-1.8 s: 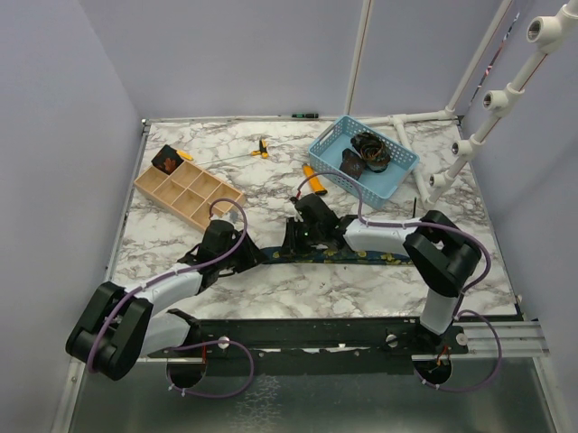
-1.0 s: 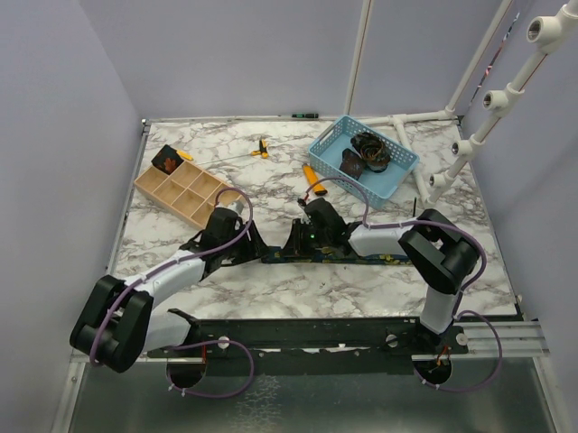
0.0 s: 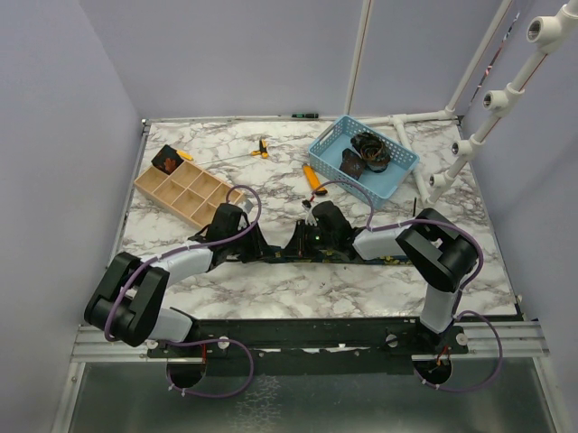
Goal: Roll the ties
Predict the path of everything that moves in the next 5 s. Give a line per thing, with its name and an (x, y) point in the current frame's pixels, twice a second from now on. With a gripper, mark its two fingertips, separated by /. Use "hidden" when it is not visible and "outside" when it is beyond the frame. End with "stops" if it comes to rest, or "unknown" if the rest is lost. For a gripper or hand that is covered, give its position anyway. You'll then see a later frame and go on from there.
blue floral tie: (345, 256) (344, 254) (343, 252) (344, 253) (347, 253) (365, 254) (365, 254) (367, 255) (367, 255) (364, 255) (350, 255)
robot's left gripper: (269, 255)/(274, 254) (267, 254)/(269, 253) (252, 243)/(255, 243) (243, 246)/(246, 246) (243, 241)/(246, 242) (254, 247)/(256, 249) (254, 247)/(263, 253) (259, 248)/(274, 255) (264, 249)/(278, 255) (271, 243)/(287, 249) (223, 229)/(251, 225)
robot's right gripper: (284, 255)/(285, 255) (286, 256)/(290, 256) (314, 257)/(321, 257) (330, 262)/(336, 262) (337, 264)/(343, 264) (346, 270)/(352, 271) (348, 272)/(354, 273) (348, 273)/(355, 274) (348, 274)/(355, 275) (346, 271)/(356, 272) (294, 257)/(303, 257)

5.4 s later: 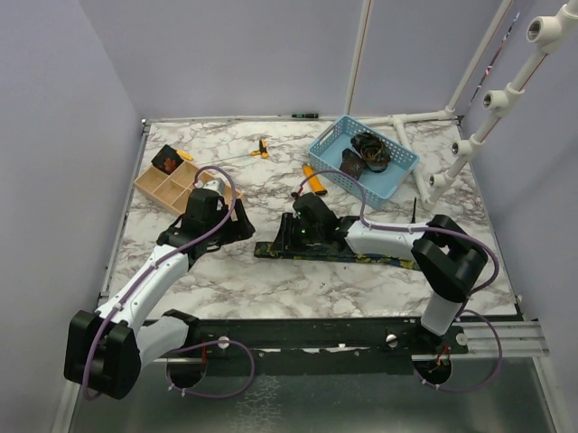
robot's left gripper: (229, 233)/(253, 228) (234, 240)/(257, 235) (240, 240)/(261, 235) (241, 242)/(262, 237) (246, 251)/(264, 249) (254, 243)/(269, 242) (258, 246)/(271, 245) (253, 241)/(268, 241) (259, 241)/(269, 240) (264, 239)/(266, 239) (256, 241)/(258, 240)
robot's right gripper: (271, 250)/(278, 250) (275, 248)/(280, 249) (280, 252)/(285, 253) (280, 252)/(285, 252) (279, 252)/(284, 252) (279, 250)/(283, 250) (276, 246)/(281, 246) (277, 244)/(282, 243) (278, 243)/(283, 243) (278, 244)/(286, 243) (299, 242)/(304, 242)

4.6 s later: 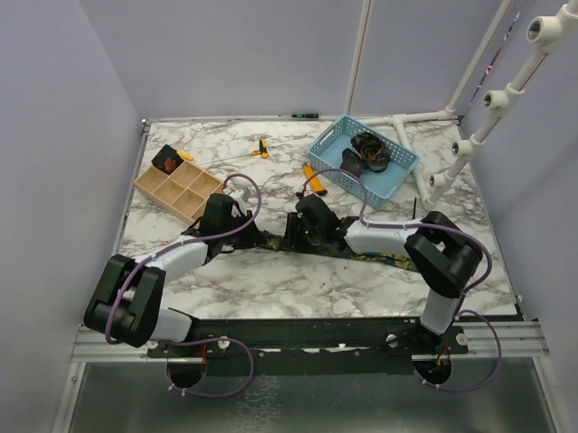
blue floral tie: (347, 252) (347, 252) (347, 250) (347, 248) (347, 246) (356, 248) (358, 247) (356, 247) (338, 246) stops
robot's left gripper: (262, 239)/(264, 239) (256, 241)/(258, 241) (257, 233)/(259, 233) (254, 231)/(257, 231) (246, 232)/(248, 232) (261, 234)/(263, 235) (265, 241)/(271, 244) (268, 238)/(286, 246) (247, 224)/(276, 227) (238, 229)/(259, 225) (243, 228)/(263, 223)
robot's right gripper: (282, 244)/(291, 244) (300, 243)/(305, 243) (306, 248)/(308, 248) (310, 255)/(316, 255) (328, 265)/(334, 265) (340, 277)/(346, 277) (342, 278)/(349, 279) (343, 279)/(352, 280) (320, 264)/(336, 264) (272, 240)/(286, 240) (276, 238)/(286, 239)

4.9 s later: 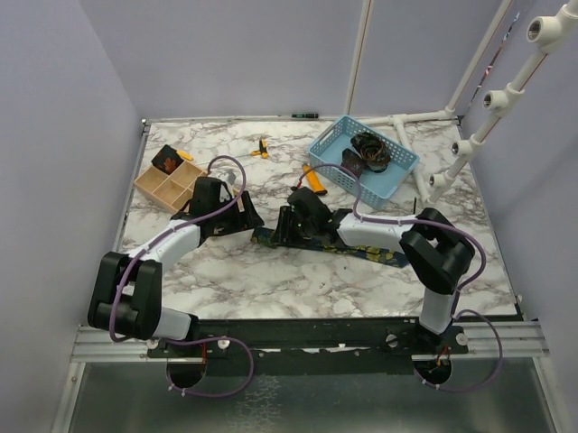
robot's left gripper: (243, 227)/(263, 222) (247, 230)/(266, 225) (253, 219)/(271, 215) (250, 222)/(252, 222) (249, 250)/(249, 250) (263, 241)/(263, 241) (267, 239)/(267, 239) (269, 239)/(269, 239) (260, 240)/(261, 240) (235, 213)/(257, 209) (252, 220)/(272, 218)
robot's right gripper: (274, 240)/(284, 240) (284, 238)/(293, 239) (285, 238)/(294, 239) (277, 205)/(280, 205) (274, 211)/(274, 211) (272, 223)/(273, 223) (273, 227)/(273, 227) (273, 228)/(273, 228) (289, 206)/(291, 206) (280, 230)/(290, 230) (277, 237)/(288, 238)

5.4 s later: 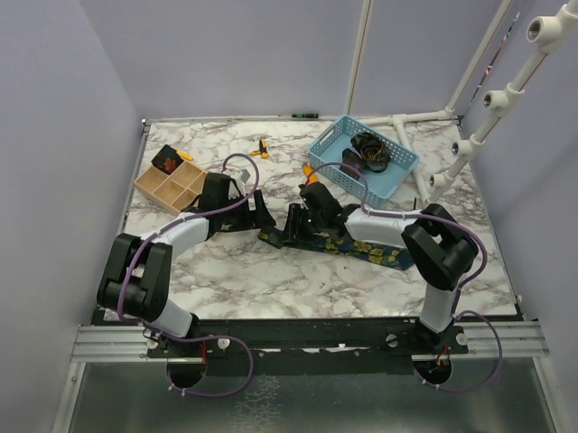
blue floral tie: (341, 246) (342, 246) (342, 246) (342, 246) (340, 248) (338, 262) (331, 269) (322, 267) (324, 263) (332, 263) (341, 267)
robot's left gripper: (254, 225)/(275, 222) (267, 232)/(282, 229) (274, 233)/(279, 232) (273, 240)/(276, 239) (268, 234)/(271, 232) (265, 252)/(268, 250) (250, 256)/(254, 254) (246, 253)/(250, 251) (242, 246)/(247, 244) (244, 243)/(249, 243) (254, 243)/(258, 244)
robot's right gripper: (281, 239)/(291, 240) (284, 239)/(291, 240) (283, 239)/(290, 240) (309, 218)/(316, 219) (321, 236)/(325, 236) (321, 249)/(325, 249) (329, 261)/(333, 261) (323, 272)/(327, 272) (333, 278)/(337, 278) (340, 271)/(348, 272) (343, 277)/(350, 277)

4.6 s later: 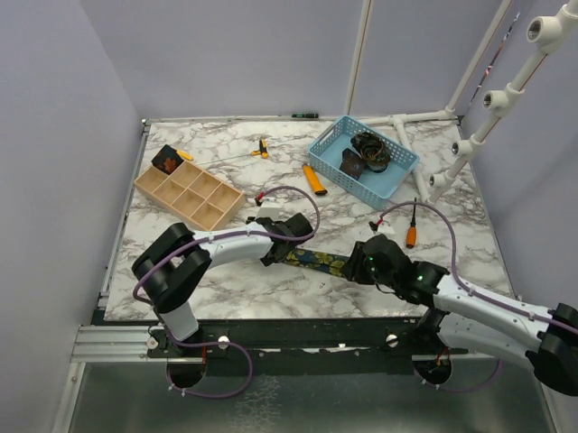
blue floral tie: (334, 264) (343, 268) (348, 272) (345, 272) (333, 270) (330, 269) (330, 269) (333, 271) (338, 274) stops
robot's left gripper: (245, 243)/(250, 243) (258, 245)/(262, 246) (263, 250)/(272, 253) (265, 252)/(290, 258) (254, 239)/(283, 240) (238, 247)/(261, 241) (235, 250)/(255, 241) (238, 253)/(258, 244) (252, 261)/(275, 254) (271, 257)/(292, 257) (273, 259)/(293, 259)
robot's right gripper: (341, 269)/(349, 270) (344, 279)/(350, 279) (345, 283)/(351, 283) (344, 281)/(351, 279) (339, 278)/(351, 275) (291, 256)/(308, 258) (274, 245)/(288, 247) (287, 256)/(297, 259) (294, 261)/(303, 263) (297, 263)/(304, 264) (299, 261)/(311, 262)

